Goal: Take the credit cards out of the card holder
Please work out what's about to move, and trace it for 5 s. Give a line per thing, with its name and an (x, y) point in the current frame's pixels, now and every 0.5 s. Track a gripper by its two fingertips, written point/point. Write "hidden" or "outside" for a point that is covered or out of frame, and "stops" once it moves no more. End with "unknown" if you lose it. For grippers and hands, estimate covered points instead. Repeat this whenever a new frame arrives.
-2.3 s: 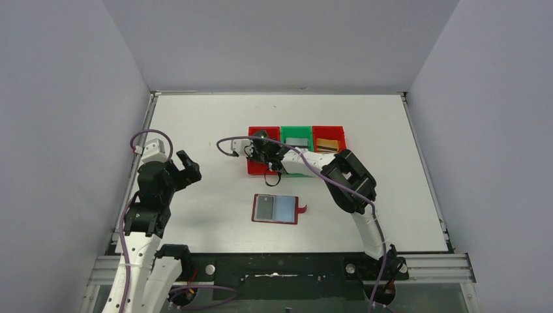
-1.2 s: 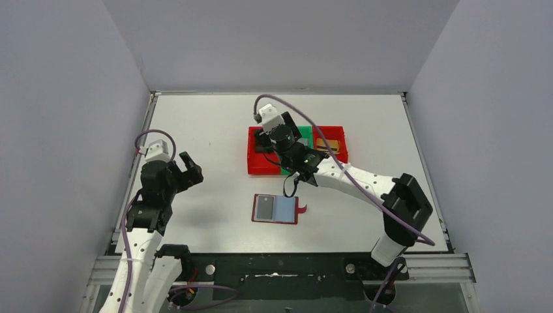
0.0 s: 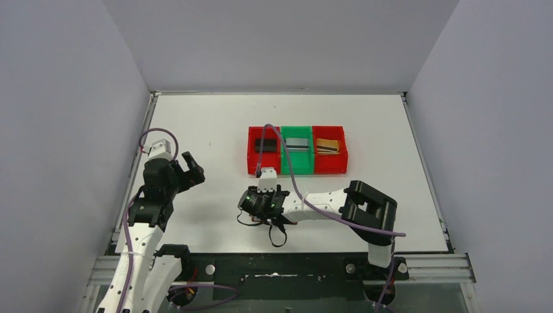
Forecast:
robot's left gripper: (177, 178)/(201, 168) (178, 178)/(202, 169) (190, 176)/(211, 169) (226, 189)/(240, 186) (251, 205)/(263, 203) (254, 205)/(264, 203) (261, 207)/(267, 206) (264, 210)/(267, 210) (266, 211)/(270, 211) stops
robot's right gripper: (256, 206)/(271, 205) (261, 204)/(267, 204) (264, 206)/(268, 206) (266, 207)/(269, 207) (272, 207)/(274, 207) (270, 206)/(272, 206) (270, 206)/(272, 207) (273, 208)/(275, 208) stops

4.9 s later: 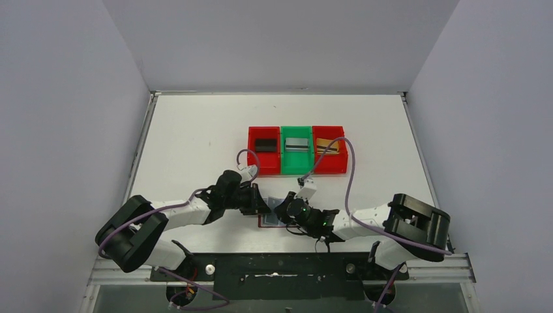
robot's left gripper: (270, 211)/(271, 211) (270, 210)/(271, 210) (278, 206)/(281, 206) (285, 208)/(290, 208) (270, 209)/(278, 208) (269, 208)/(276, 207) (271, 209)/(278, 208) (271, 211)/(278, 210) (274, 211)/(280, 210) stops
robot's right gripper: (275, 209)/(278, 209) (280, 206)/(283, 207) (298, 204)/(304, 206) (304, 201)/(315, 205) (296, 203)/(310, 208) (294, 208)/(299, 210) stops

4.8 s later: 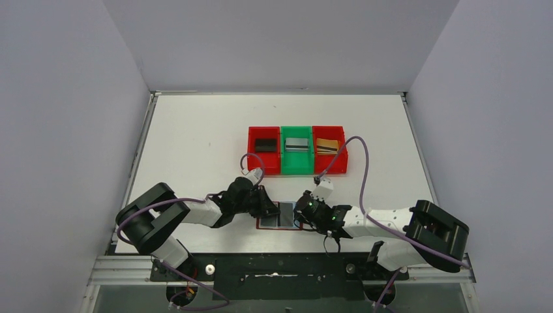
robot's right gripper: (295, 210)/(298, 210) (290, 206)/(294, 207) (290, 210)/(293, 212) (289, 210)/(293, 211) (290, 209)/(293, 211) (291, 210)/(295, 211) (291, 210)/(294, 211) (292, 210)/(295, 211) (294, 211)/(298, 212) (282, 205)/(287, 206) (285, 209)/(289, 210)

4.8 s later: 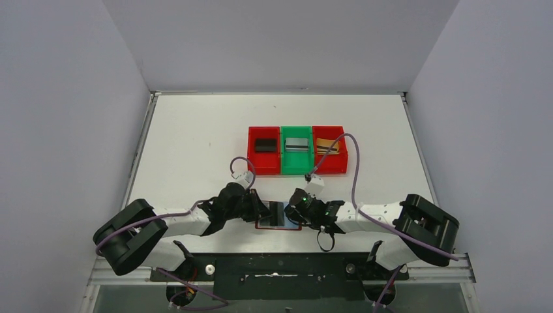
black credit card: (276, 214) (276, 214) (273, 212) (266, 210) (261, 208) (261, 207) (261, 201) (264, 201) (267, 201) (271, 201) (272, 202)
robot's left gripper: (270, 213)/(272, 213) (274, 214)/(275, 214) (266, 210)/(267, 210) (259, 209)/(260, 209) (258, 208)/(258, 208) (258, 207)/(259, 207) (257, 201)/(258, 201) (255, 200)/(256, 200) (265, 203)/(265, 203) stops
robot's right gripper: (286, 209)/(290, 210) (284, 209)/(288, 210) (288, 209)/(292, 211) (283, 205)/(288, 206) (274, 209)/(279, 209) (277, 209)/(283, 209) (282, 207)/(300, 209) (283, 203)/(300, 204) (278, 200)/(288, 198) (274, 201)/(276, 199) (275, 199)/(275, 199)

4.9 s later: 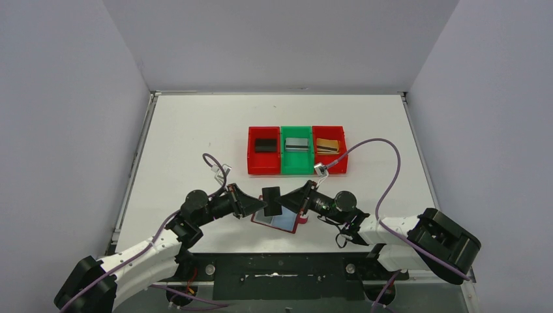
black credit card: (272, 201) (273, 202) (281, 190) (277, 170) hidden hidden hidden hidden hidden hidden hidden
robot's left gripper: (267, 203)/(267, 203) (260, 199)/(268, 200) (223, 181)/(244, 176) (187, 172)/(210, 162) (184, 173)/(207, 164) stops
robot's right gripper: (275, 199)/(275, 199) (275, 200)/(276, 199) (284, 189)/(286, 189) (279, 169)/(281, 168) (268, 158)/(270, 157) (262, 162)/(263, 159) (262, 154)/(263, 152) (260, 146)/(260, 143) (263, 146)/(264, 144) (265, 145)/(265, 140) (265, 149)/(266, 138)

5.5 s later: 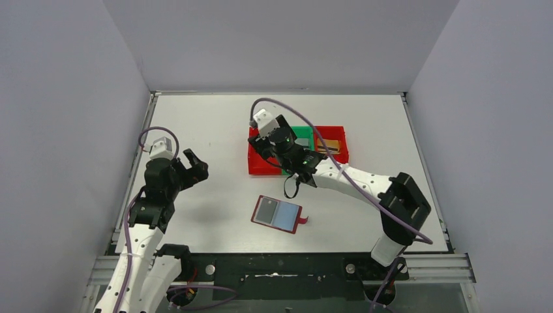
robot's left gripper: (182, 173)/(206, 164) (183, 176)/(206, 166) (179, 176)/(202, 165) (177, 177)/(201, 166) (193, 178)/(217, 171) (230, 199)/(245, 193) (248, 206)/(261, 201) (258, 210)/(268, 206) stops
robot's right gripper: (263, 142)/(280, 129) (267, 195)/(285, 194) (262, 208)/(276, 208) (262, 211)/(266, 211) (261, 216)/(264, 216) (264, 214)/(267, 214) (266, 211)/(268, 211) stops

